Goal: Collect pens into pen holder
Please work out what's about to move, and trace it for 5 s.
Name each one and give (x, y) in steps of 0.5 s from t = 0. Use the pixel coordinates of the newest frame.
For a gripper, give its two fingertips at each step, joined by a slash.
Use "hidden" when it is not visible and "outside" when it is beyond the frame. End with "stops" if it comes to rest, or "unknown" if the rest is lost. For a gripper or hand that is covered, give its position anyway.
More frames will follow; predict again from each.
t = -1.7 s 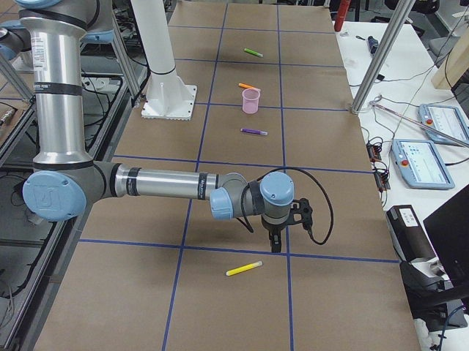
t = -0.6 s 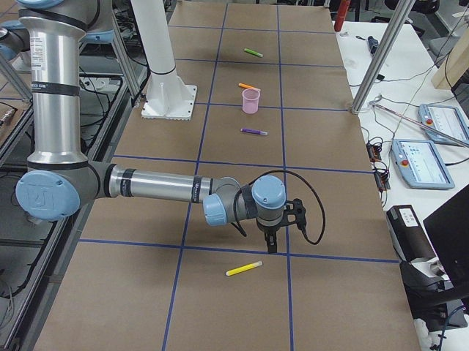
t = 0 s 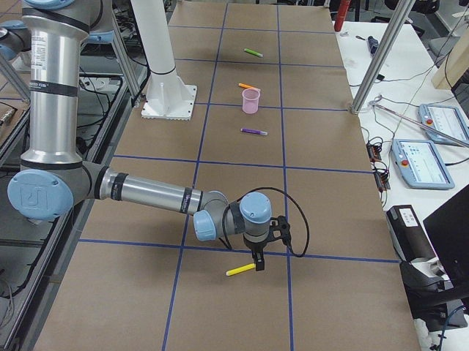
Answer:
yellow pen: (244, 268) (244, 268) (244, 268) (244, 268) (251, 251) (263, 223) (275, 195) (279, 140) (274, 111) (267, 101) (259, 91)
robot's left gripper: outside/(257, 4) outside/(257, 4) outside/(257, 4) outside/(257, 4) outside/(257, 4) outside/(257, 4) (259, 1)/(257, 4) (261, 5)/(258, 8) (264, 9)/(261, 12) (265, 12)/(262, 14) (266, 12)/(263, 15)
robot's right gripper: (254, 240)/(259, 264) (254, 255)/(260, 278) (251, 253)/(257, 274) (249, 256)/(254, 274) (248, 262)/(251, 271) (260, 248)/(261, 252) (279, 201)/(280, 205) (287, 137)/(286, 141) (281, 92)/(281, 95) (271, 83)/(271, 86) (264, 87)/(263, 90)

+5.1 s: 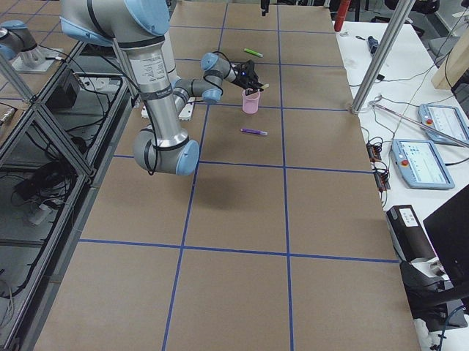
yellow pen: (257, 89) (255, 94) (253, 99) hidden hidden hidden hidden hidden hidden hidden hidden
robot's left gripper: (266, 13)/(263, 16) (266, 24)/(263, 29) (267, 39)/(261, 46) (267, 47)/(261, 53) (265, 47)/(260, 54) (263, 48)/(258, 54) (262, 50)/(257, 55) (260, 52)/(256, 56) (257, 54)/(256, 56) (257, 56)/(256, 56) (265, 56)/(263, 56)
robot's right gripper: (263, 87)/(263, 90) (261, 80)/(260, 92) (261, 78)/(259, 96) (269, 97)/(266, 114) (273, 111)/(268, 129) (274, 117)/(269, 134) (274, 125)/(270, 143) (276, 136)/(274, 155) (277, 137)/(274, 155) (277, 137)/(275, 156) (277, 140)/(275, 159)

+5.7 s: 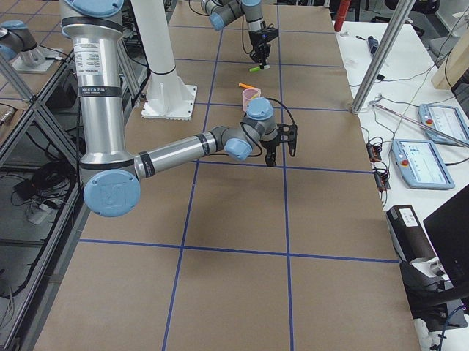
green pen: (259, 68) (257, 75) (258, 82) hidden hidden hidden hidden hidden hidden hidden hidden
robot's left gripper: (264, 67)/(262, 69) (262, 73)/(260, 75) (262, 79)/(261, 81) (263, 83)/(259, 87) (264, 71)/(256, 81) (268, 61)/(263, 68) (263, 54)/(260, 60) (260, 51)/(256, 57) stops
robot's right gripper: (277, 145)/(274, 164) (277, 147)/(274, 166) (277, 149)/(274, 168) (277, 151)/(274, 170) (272, 142)/(269, 159) (259, 124)/(256, 138) (254, 121)/(254, 134) (256, 128)/(256, 140) (256, 129)/(256, 138) (256, 132)/(256, 135) (258, 125)/(258, 128)

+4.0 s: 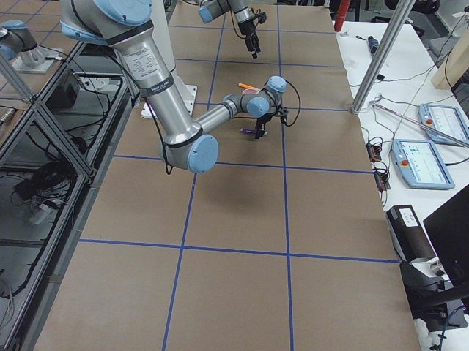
purple pen: (254, 132) (256, 128) (258, 124) (258, 112) (258, 97) (258, 82) (256, 88) (254, 97) hidden hidden hidden
robot's left gripper: (259, 52)/(255, 58) (258, 53)/(255, 59) (258, 53)/(255, 58) (258, 52)/(254, 58) (257, 53)/(254, 60) (257, 55)/(254, 62) (257, 55)/(254, 61) (258, 54)/(254, 61) (258, 57)/(254, 64) (258, 65)/(252, 74) (255, 75)/(248, 83)
robot's right gripper: (256, 129)/(256, 138) (256, 131)/(256, 135) (258, 126)/(258, 129) (263, 107)/(263, 110) (262, 89)/(263, 92) (261, 80)/(261, 83) (260, 81)/(260, 84) (260, 84)/(260, 87) (259, 81)/(258, 93) (267, 93)/(264, 109) (272, 112)/(270, 129)

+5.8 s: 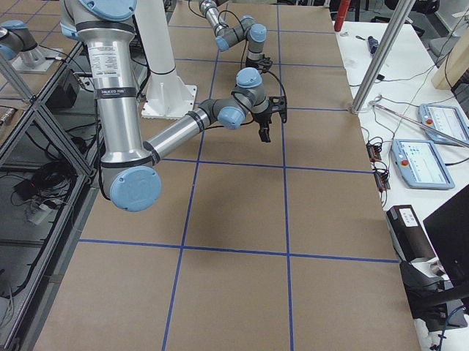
robot's left gripper: (252, 79)/(245, 87) (254, 83)/(249, 88) (255, 84)/(250, 90) (254, 87)/(252, 90) (254, 87)/(253, 88) (257, 80)/(257, 80) (258, 80)/(254, 84) (255, 84)/(251, 88) stops

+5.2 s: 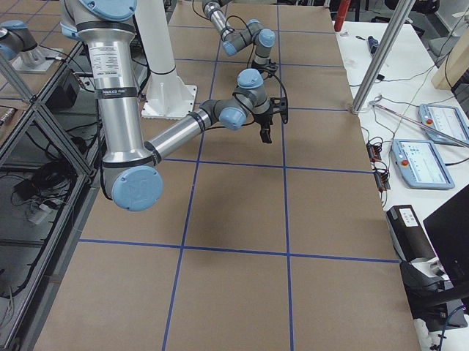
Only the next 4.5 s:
orange pen: hidden hidden hidden hidden (263, 79) hidden hidden hidden (252, 98) (252, 98)
robot's left gripper: (252, 87)/(250, 89) (253, 86)/(251, 87) (259, 78)/(257, 79) (267, 74)/(265, 76) (263, 80)/(261, 82) (260, 82)/(258, 84) (262, 77)/(255, 84) (269, 59)/(262, 67) (271, 32)/(267, 38) (271, 9)/(267, 17)
robot's right gripper: (270, 125)/(269, 142) (270, 125)/(269, 142) (271, 125)/(270, 142) (271, 125)/(270, 142) (271, 125)/(270, 142) (271, 125)/(270, 142) (271, 125)/(270, 142) (274, 137)/(275, 154) (281, 179)/(286, 199) (284, 215)/(291, 239)

